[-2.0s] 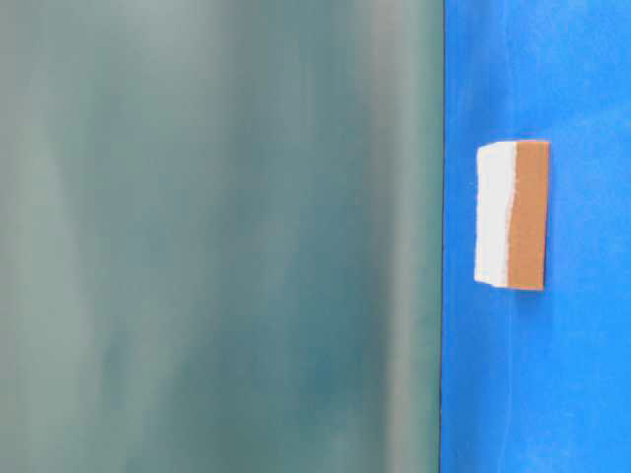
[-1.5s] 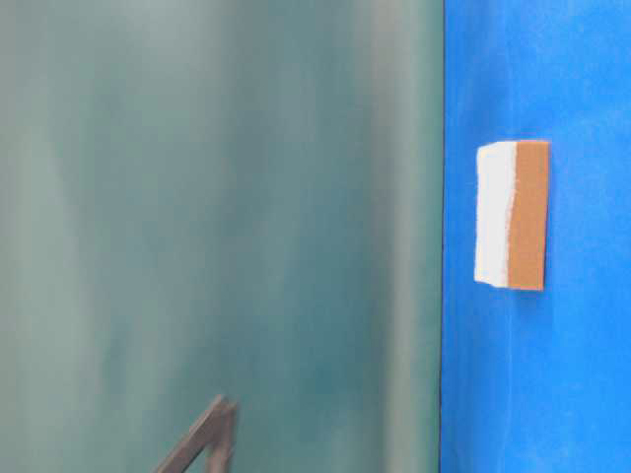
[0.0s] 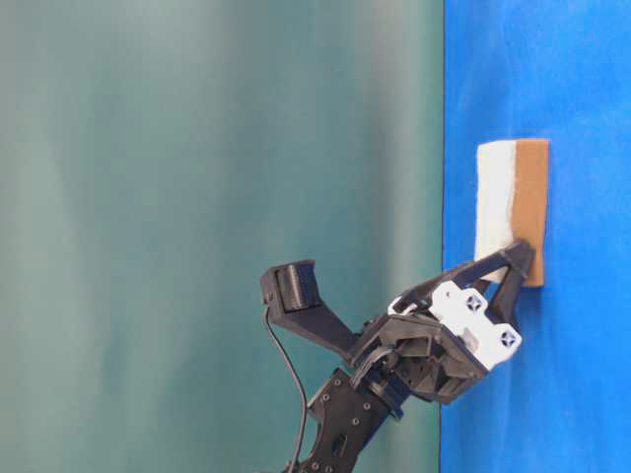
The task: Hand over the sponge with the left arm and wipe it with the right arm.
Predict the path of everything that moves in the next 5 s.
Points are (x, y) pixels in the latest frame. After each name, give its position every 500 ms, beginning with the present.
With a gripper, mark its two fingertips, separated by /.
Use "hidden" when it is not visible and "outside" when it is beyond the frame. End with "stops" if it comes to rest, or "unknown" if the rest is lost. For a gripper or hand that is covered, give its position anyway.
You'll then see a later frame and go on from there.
orange and white sponge: (513, 214) (443, 235) (370, 261) (351, 269) (352, 269) (357, 271) (365, 274) (369, 276) (374, 268) (394, 245) (563, 212)
left gripper: (529, 244)/(509, 247) (450, 271)/(438, 273) (381, 309)/(369, 309) (365, 324)/(353, 322) (366, 324)/(354, 322) (367, 325)/(355, 323) (368, 325)/(357, 323) (368, 324)/(356, 322) (316, 343)/(329, 359) (255, 397)/(272, 431) (245, 409)/(260, 445)
right gripper: outside outside outside outside (223, 163)/(234, 153) (299, 228)/(301, 216) (362, 274)/(355, 260) (365, 273)/(359, 263) (365, 261)/(361, 254) (386, 235)/(381, 228) (562, 208)/(551, 204)

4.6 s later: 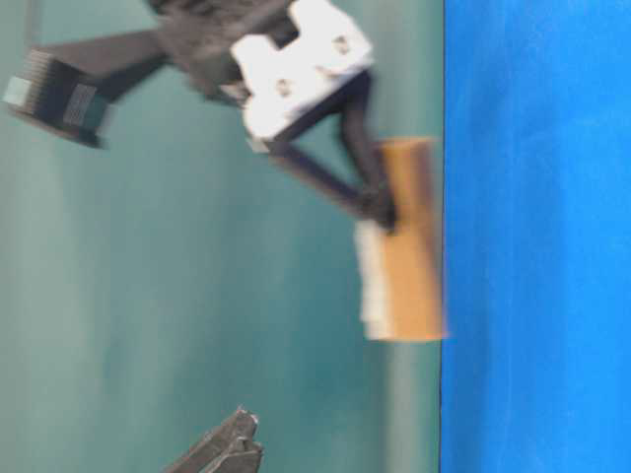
orange and white sponge: (398, 239) (605, 205) (560, 198) (515, 190) (568, 199) (621, 207) (573, 195) (524, 185) (543, 188) (576, 193) (587, 198)
right gripper: (390, 230)/(385, 223) (605, 202)/(593, 199) (557, 196)/(547, 193) (507, 189)/(500, 187) (563, 194)/(559, 192) (620, 198)/(620, 196) (564, 191)/(557, 188) (516, 184)/(508, 181) (534, 186)/(525, 184) (565, 191)/(555, 188) (576, 195)/(565, 192)

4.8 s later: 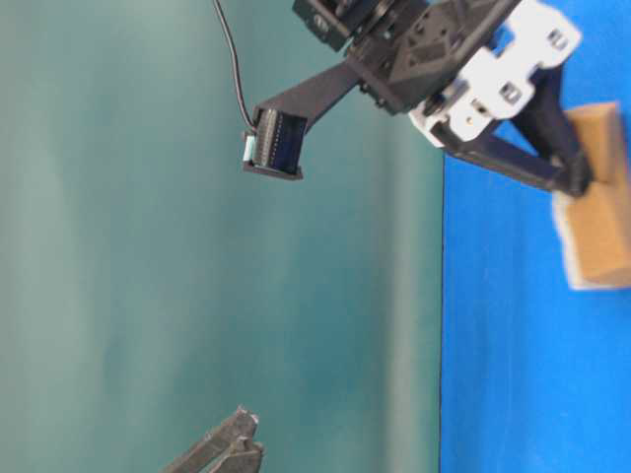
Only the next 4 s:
orange and white sponge: (595, 196) (575, 201) (567, 204) (574, 203) stops
left gripper: (245, 409)/(260, 445) (245, 409)/(260, 445) (245, 409)/(260, 445) (245, 409)/(260, 445) (245, 408)/(261, 445) (247, 408)/(262, 445) (214, 431)/(229, 440) outside outside
right gripper: (583, 193)/(572, 190) (567, 199)/(556, 195) (571, 203)/(550, 198) (591, 204)/(551, 197) (419, 202)/(418, 195) (331, 186)/(344, 177) (294, 149)/(309, 137) outside outside

